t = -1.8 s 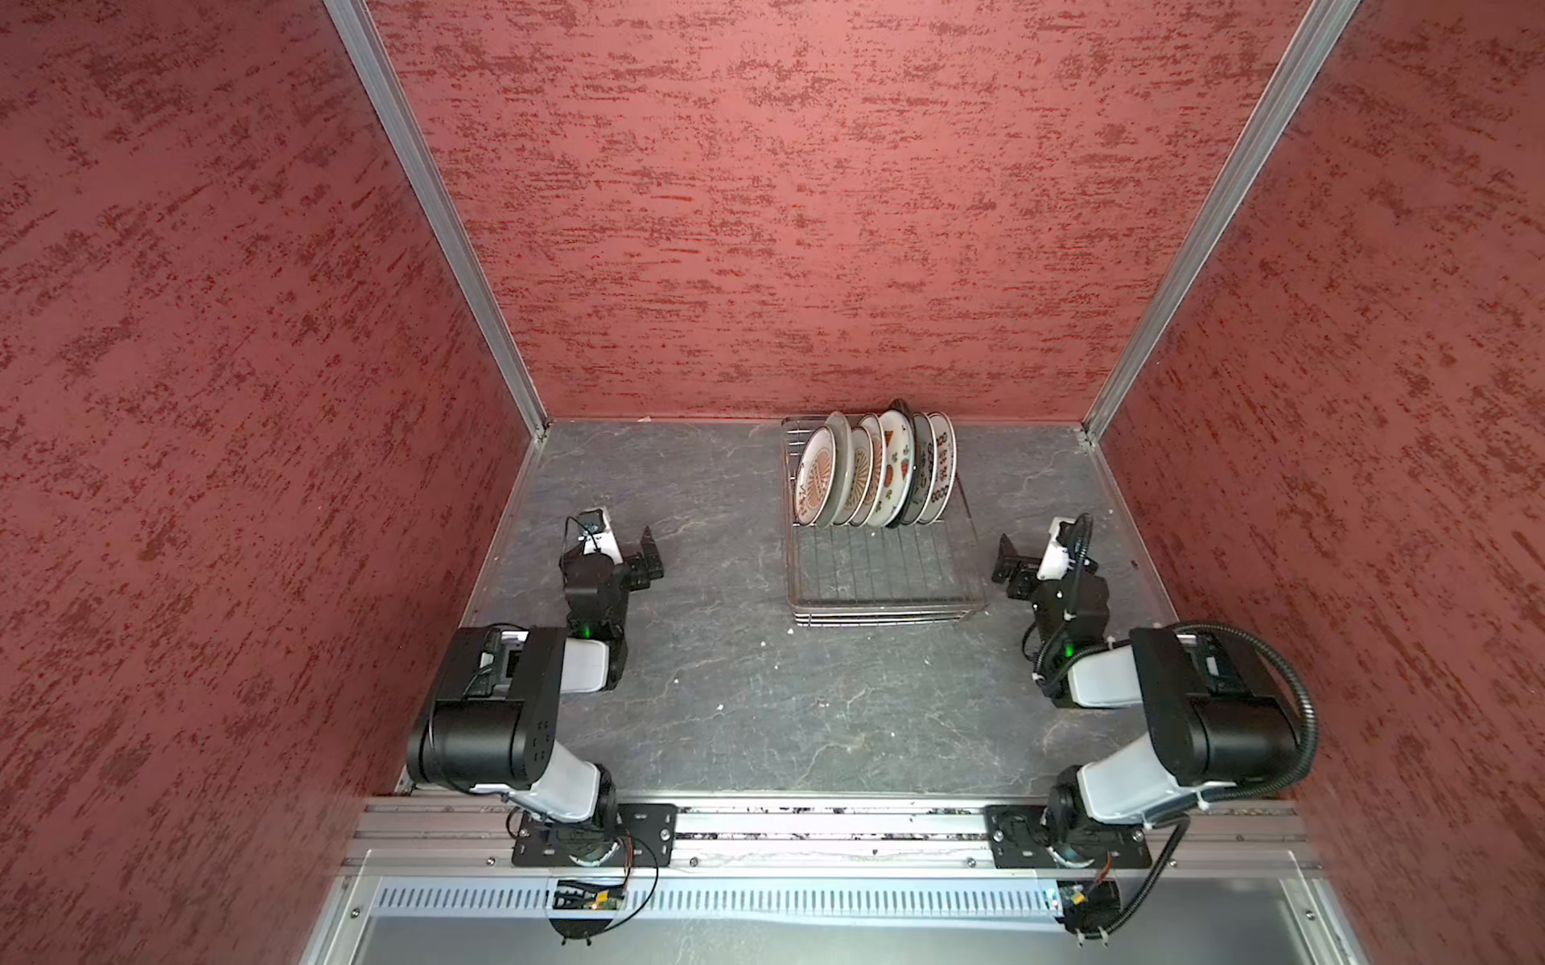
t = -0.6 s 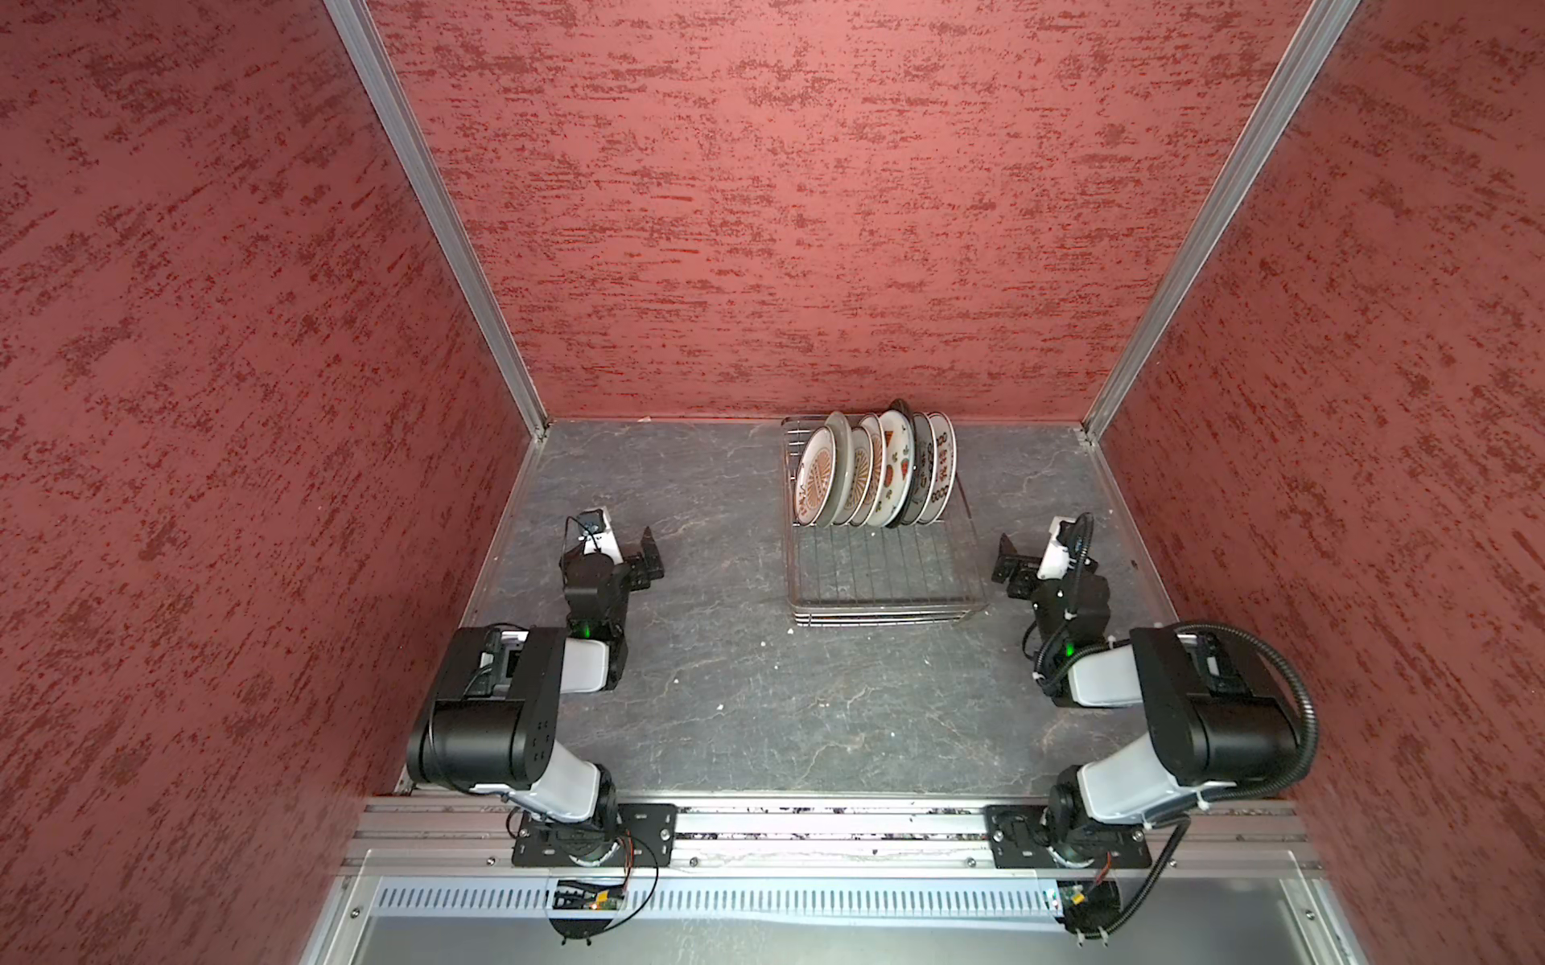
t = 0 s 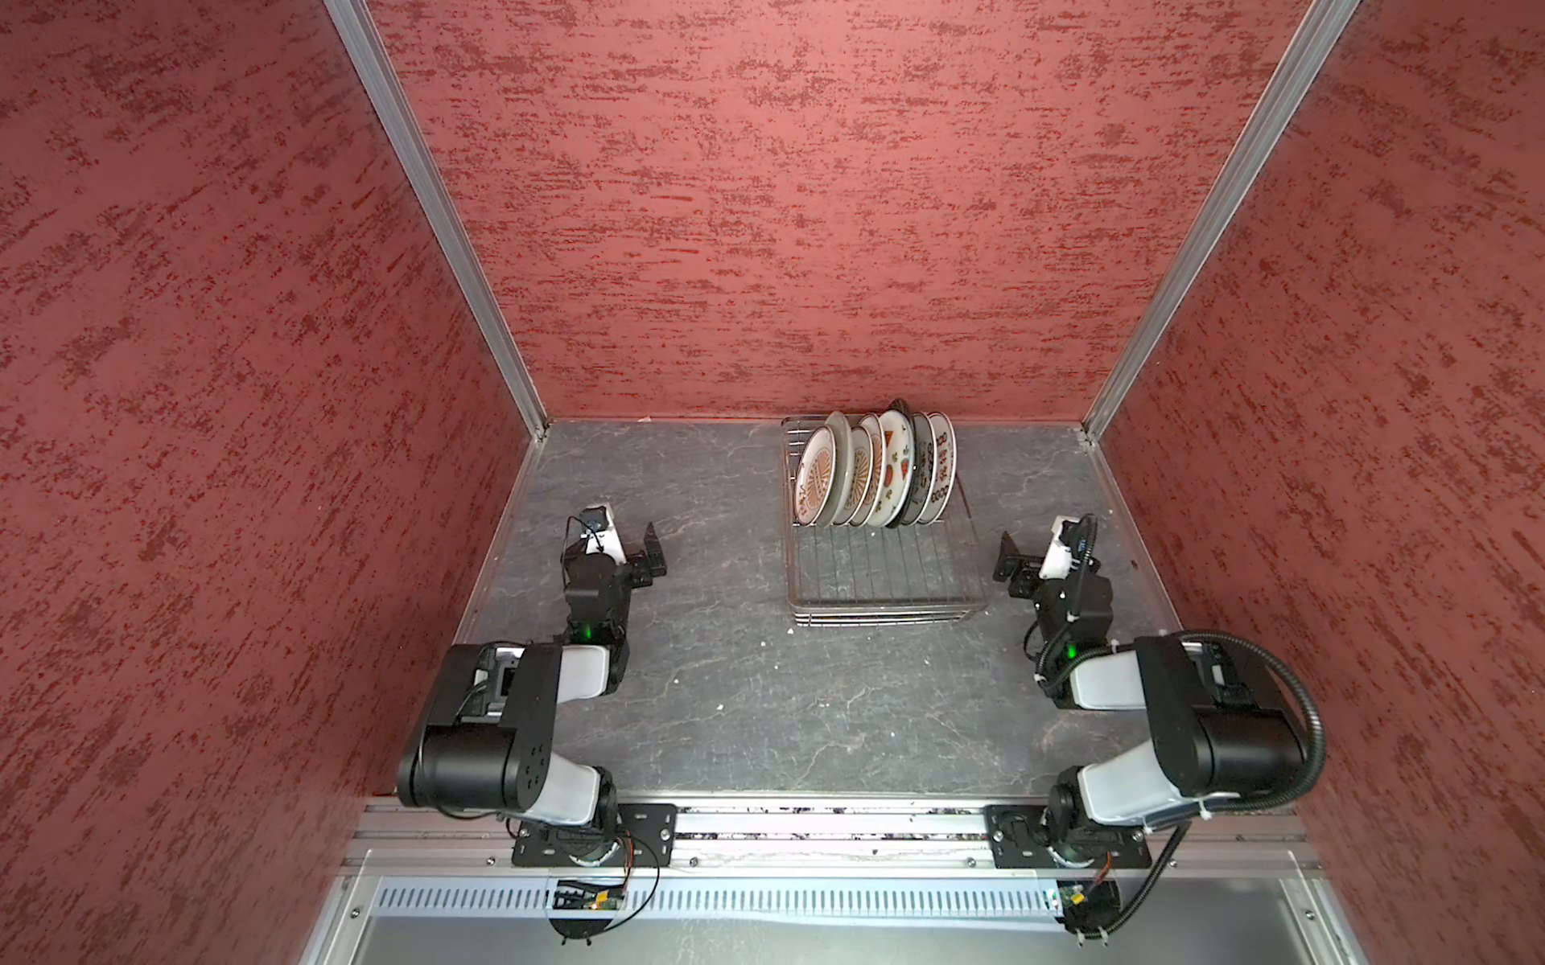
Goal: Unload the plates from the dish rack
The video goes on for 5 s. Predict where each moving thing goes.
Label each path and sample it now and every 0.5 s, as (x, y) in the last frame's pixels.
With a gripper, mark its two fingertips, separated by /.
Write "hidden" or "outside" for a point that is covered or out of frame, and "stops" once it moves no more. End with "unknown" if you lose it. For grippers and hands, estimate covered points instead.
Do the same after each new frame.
robot's left gripper: (592, 534)/(650, 526) (584, 514)/(646, 507) (652, 489)/(686, 483) (708, 490)/(741, 491) (762, 487)/(802, 499) (774, 495)/(814, 506) stops
robot's right gripper: (1007, 534)/(1065, 542) (1022, 512)/(1084, 521) (1032, 497)/(1075, 514) (998, 447)/(1039, 464) (928, 412)/(975, 419) (911, 418)/(935, 419) (906, 424)/(919, 424) stops

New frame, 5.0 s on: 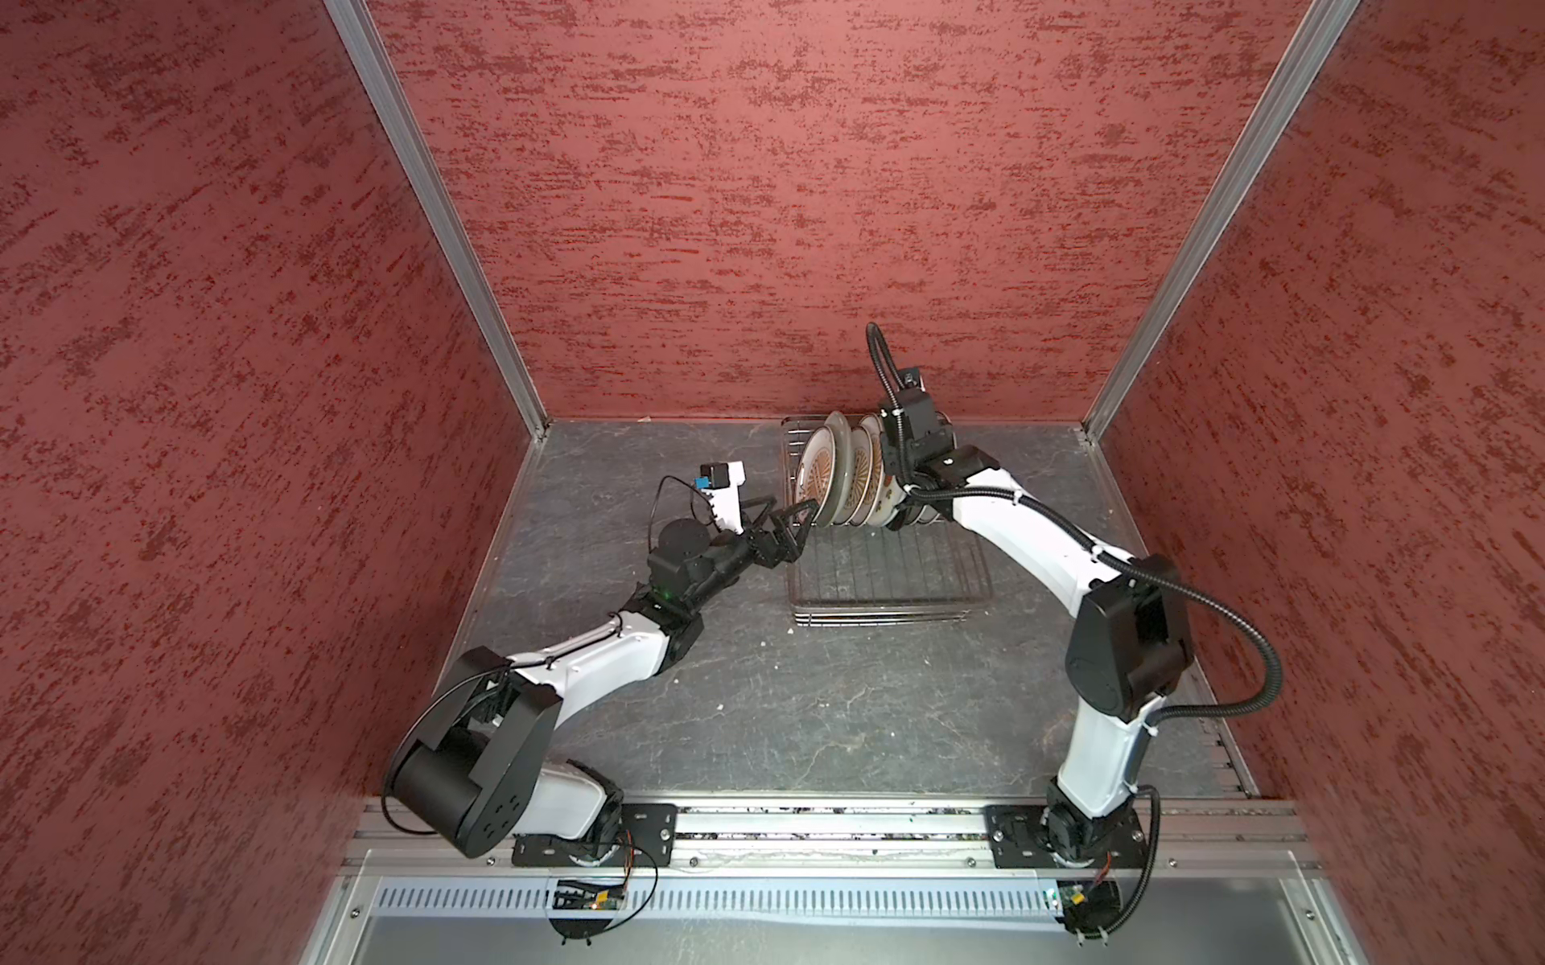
cream plate with dark striped rim: (910, 463) (912, 459) (923, 458) (941, 468) (929, 502) (917, 537) (895, 557) (868, 557) (865, 555) (859, 552) (848, 559)
robot's left gripper: (776, 497)/(815, 503) (776, 500)/(815, 505) (775, 502)/(816, 507) (775, 499)/(816, 507) (767, 515)/(807, 529) (779, 554)/(814, 570) (796, 583)/(835, 591) (798, 577)/(821, 575) (807, 570)/(815, 569) (808, 564)/(811, 563) (796, 568)/(798, 566)
robot's right gripper: (916, 431)/(920, 431) (929, 424)/(933, 423) (948, 424)/(952, 424) (986, 434)/(991, 434) (1021, 476)/(1026, 477) (1005, 524)/(1009, 525) (963, 548)/(965, 549) (936, 539)/(938, 539) (933, 539)/(934, 540) (926, 538)/(928, 539) (902, 534)/(925, 538)

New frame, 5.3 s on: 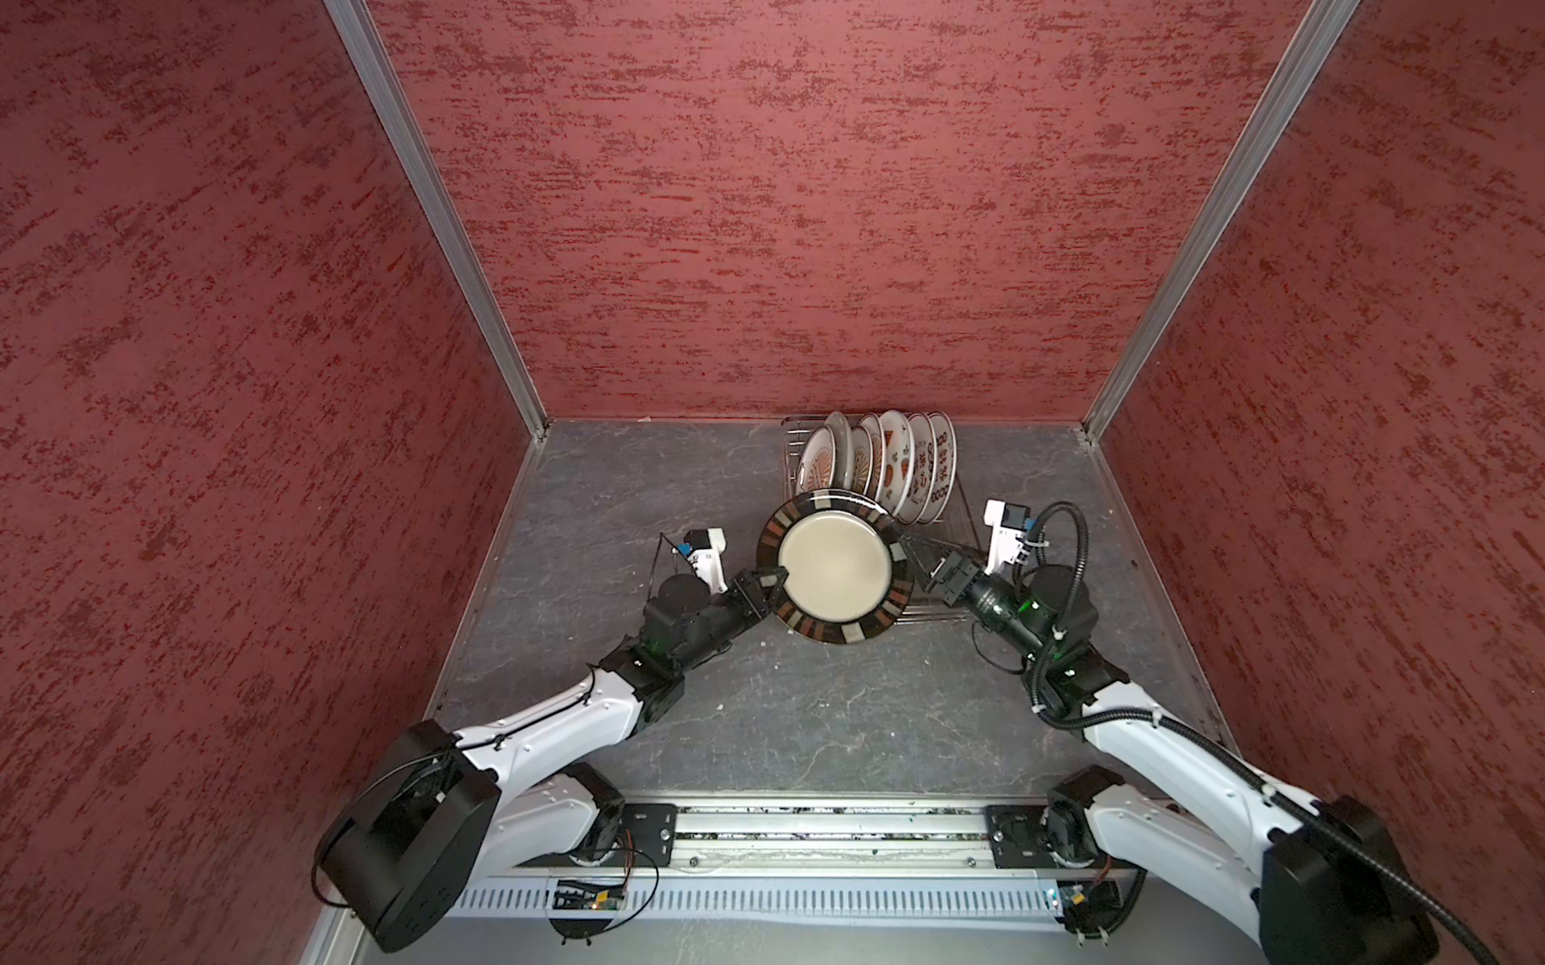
cream plate with dark striped rim: (835, 567) (814, 552) (757, 547) (699, 542) (651, 544) (628, 554) (629, 551) stops
robot's left gripper: (784, 572)/(786, 570) (762, 562)/(764, 560) (702, 557)/(704, 555) (659, 569)/(661, 566) (617, 575)/(618, 571) (602, 593)/(602, 589) (598, 583)/(598, 579) (605, 570)/(606, 567) (606, 574)/(608, 561) (605, 579)/(610, 556) (599, 581)/(610, 534)
robot's right gripper: (901, 537)/(926, 540) (899, 542)/(931, 539) (849, 554)/(887, 538) (777, 550)/(821, 524) (722, 554)/(766, 526) (686, 555)/(728, 529) (683, 562)/(725, 537) (682, 566)/(723, 543) stops

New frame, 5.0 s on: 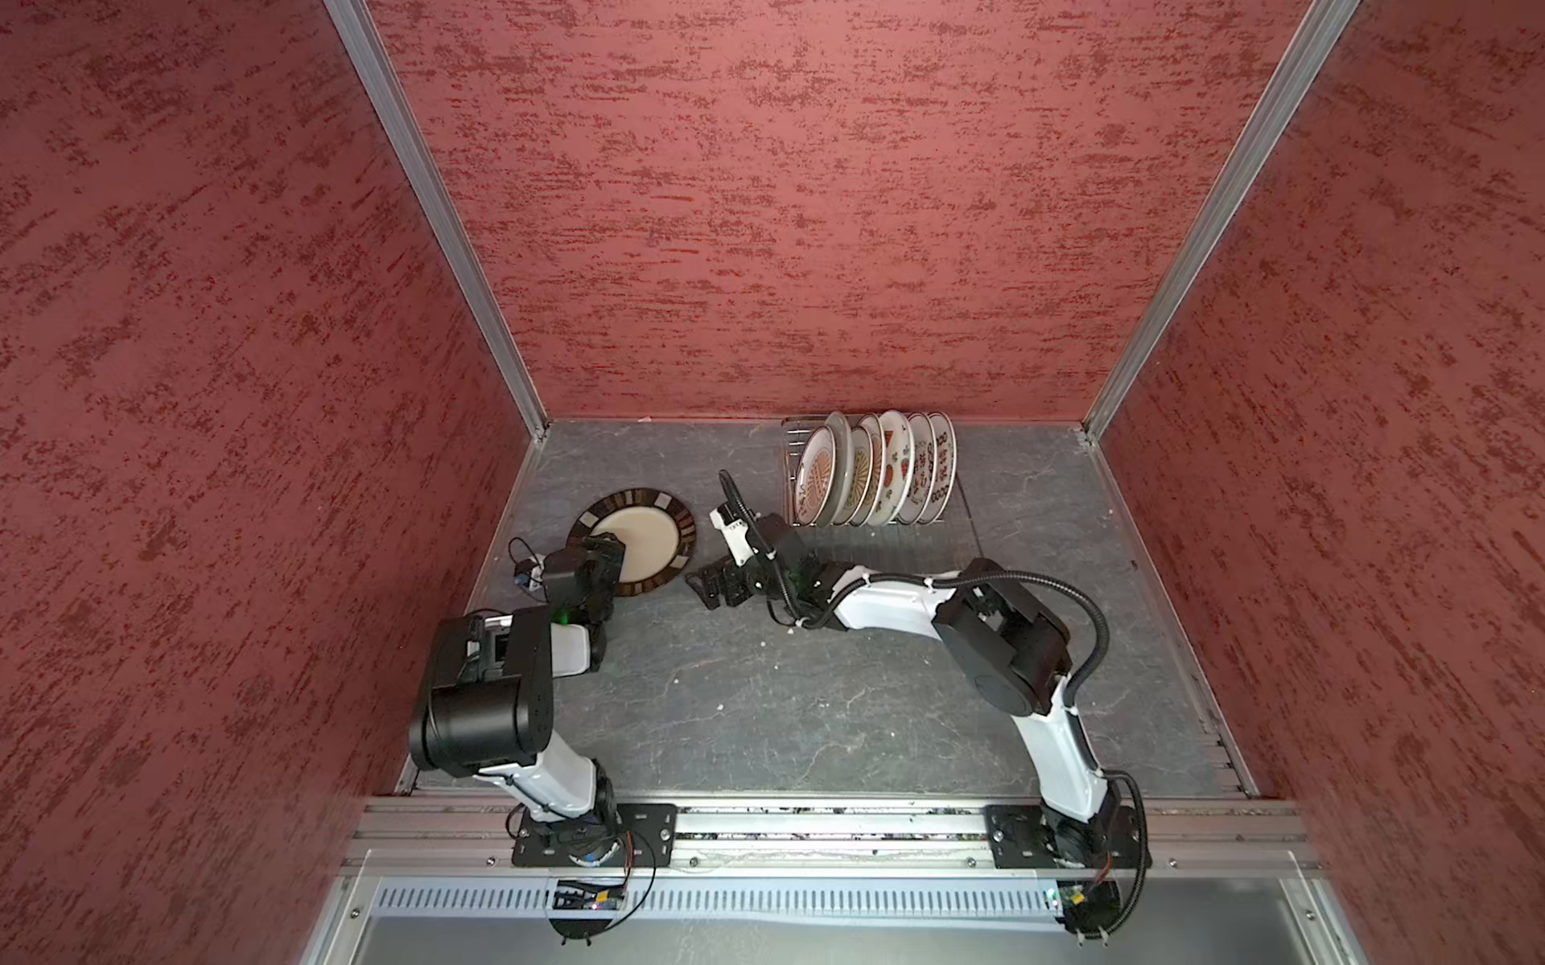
robot's left gripper: (600, 581)/(610, 535) (582, 590)/(596, 540) (572, 589)/(589, 541) (654, 560)/(682, 539) (711, 553)/(737, 554) (751, 557)/(779, 554) (756, 553)/(787, 546) (754, 548)/(785, 540) (763, 546)/(796, 539) stops
robot's right gripper: (687, 577)/(729, 553) (678, 579)/(721, 551) (670, 566)/(717, 533) (733, 559)/(781, 531) (824, 521)/(876, 513) (837, 460)/(879, 461) (843, 451)/(862, 451) (848, 442)/(857, 442) stops

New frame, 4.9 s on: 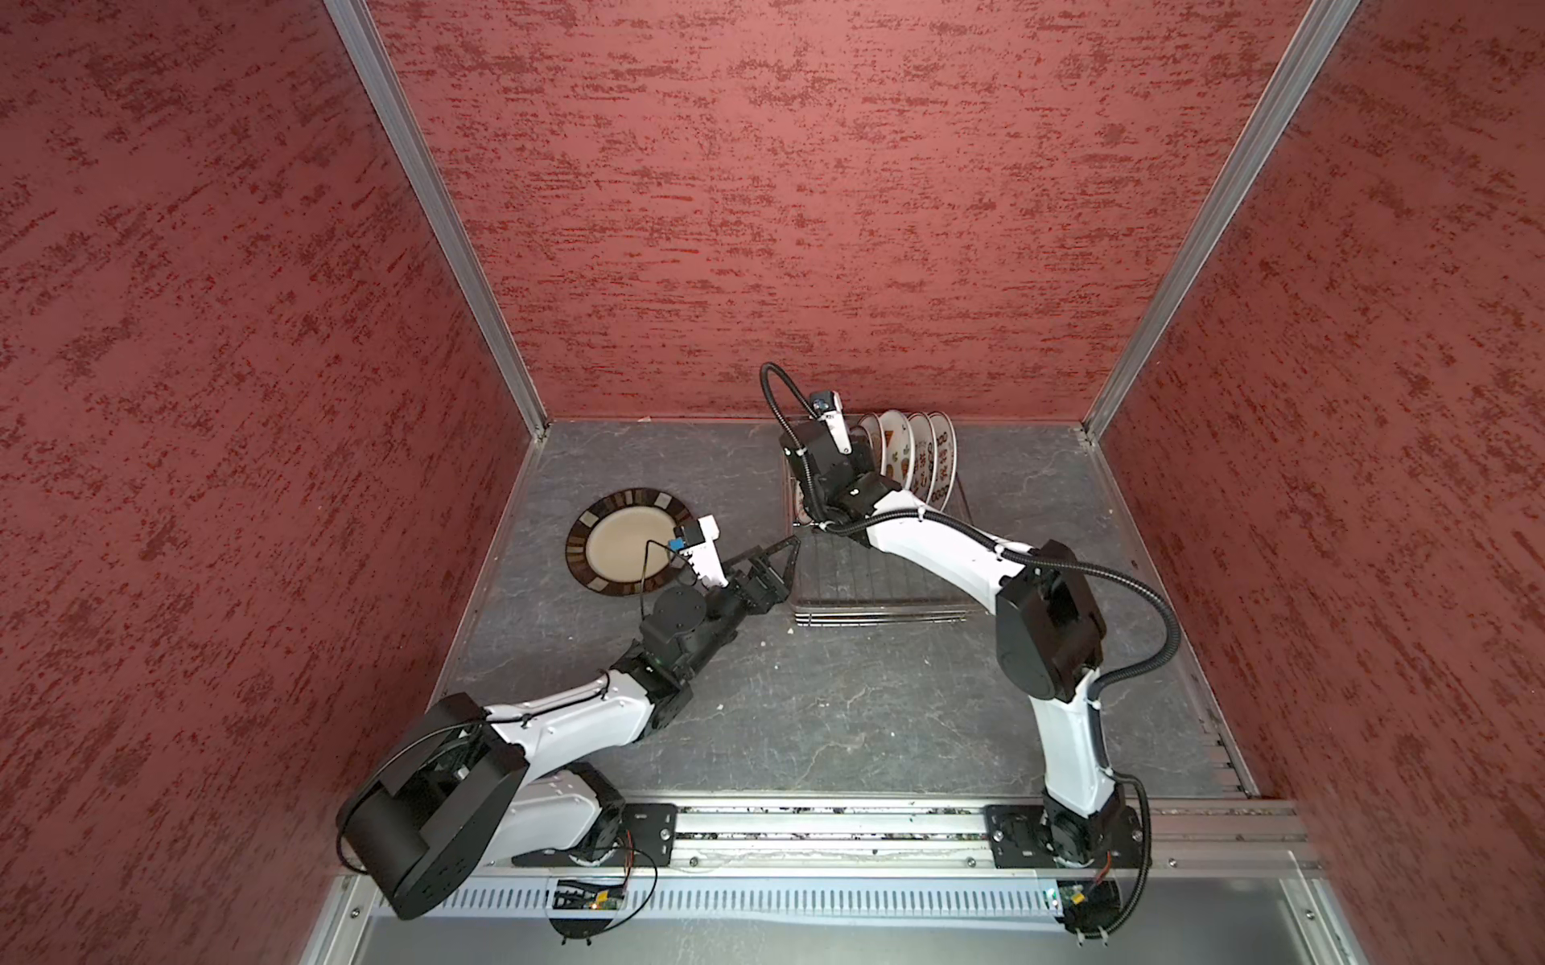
plain pale grey-green plate: hidden (835, 463) (872, 473) (897, 507) (898, 555) (880, 560) (863, 565) (845, 569) (840, 565) (838, 565) (820, 565)
robot's left gripper: (763, 548)/(797, 540) (770, 548)/(802, 539) (766, 541)/(798, 534) (755, 535)/(794, 536) (754, 558)/(791, 570) (758, 583)/(794, 584) (769, 581)/(793, 576) (777, 582)/(788, 579) (781, 577)/(786, 575) stops
robot's right gripper: (854, 437)/(859, 436) (876, 423)/(881, 423) (909, 439)/(915, 439) (948, 482)/(954, 481) (953, 535)/(957, 536) (927, 545)/(929, 546) (909, 546)/(911, 546) (902, 550)/(904, 550) (896, 546)/(898, 547) (894, 546)/(896, 547) (877, 537)/(886, 538)

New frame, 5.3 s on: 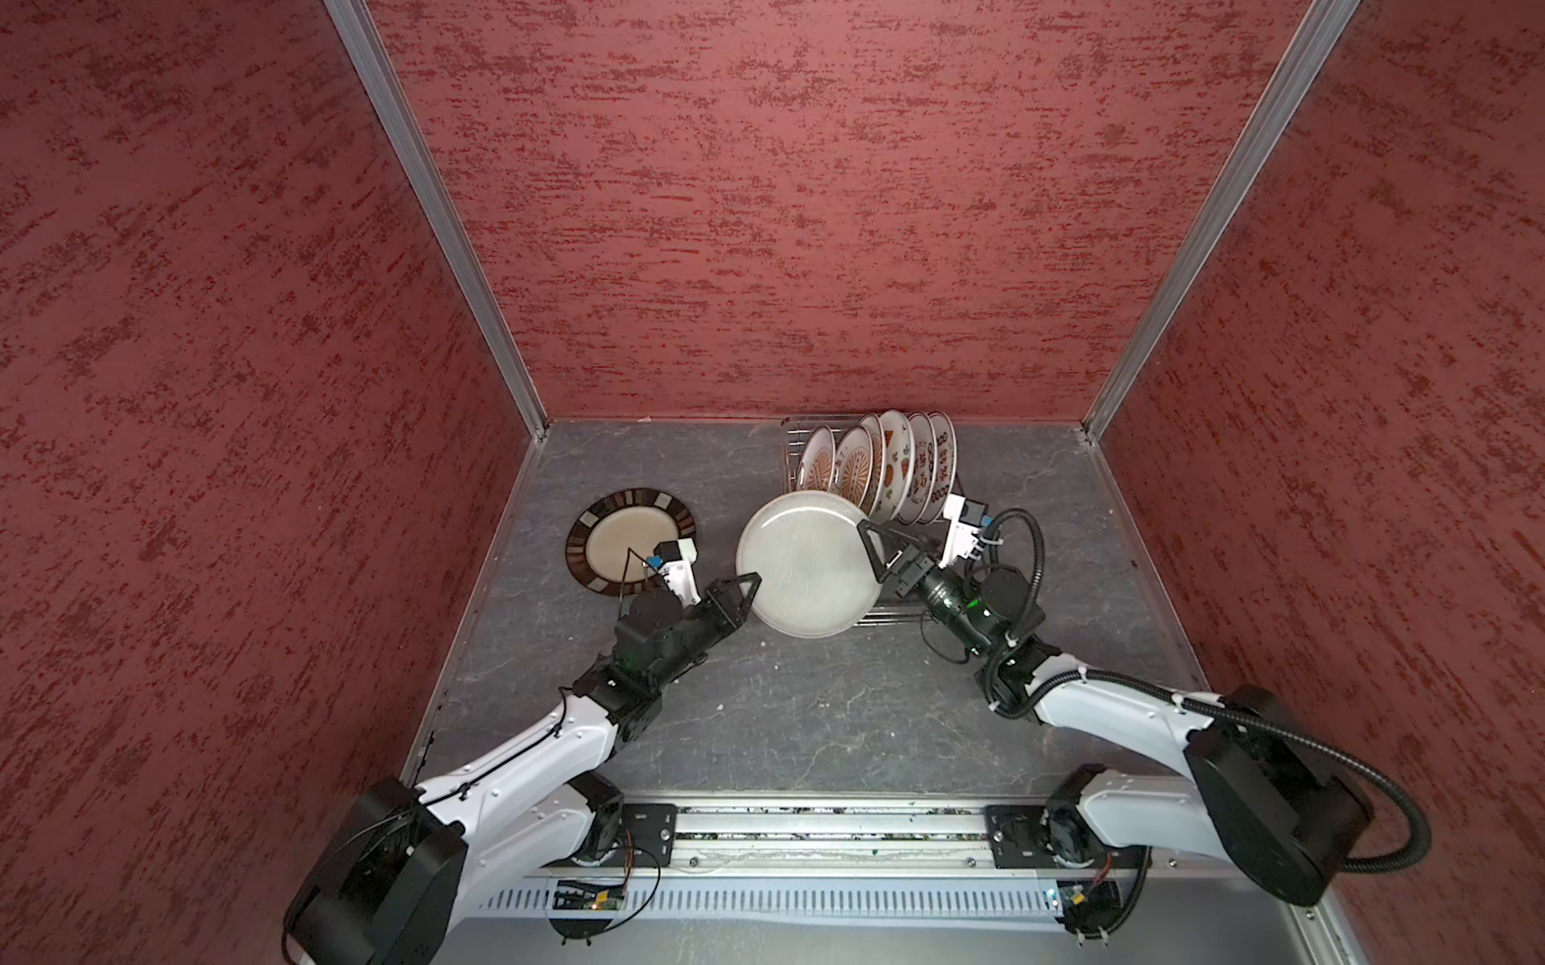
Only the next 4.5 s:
plain pale grey-green plate: (809, 565) (761, 542) (701, 531) (652, 540) (640, 551) (635, 552) (633, 550) stops
robot's left gripper: (756, 578)/(759, 577) (717, 564)/(719, 561) (661, 559)/(662, 556) (616, 586)/(617, 582) (610, 594)/(611, 590) (611, 589)/(612, 585) (607, 586)/(609, 575) (600, 580)/(603, 562) (592, 586)/(598, 560) (586, 581)/(593, 550)
robot's right gripper: (862, 522)/(885, 524) (847, 520)/(874, 517) (734, 539)/(780, 518) (670, 572)/(718, 538) (657, 575)/(705, 543) stops

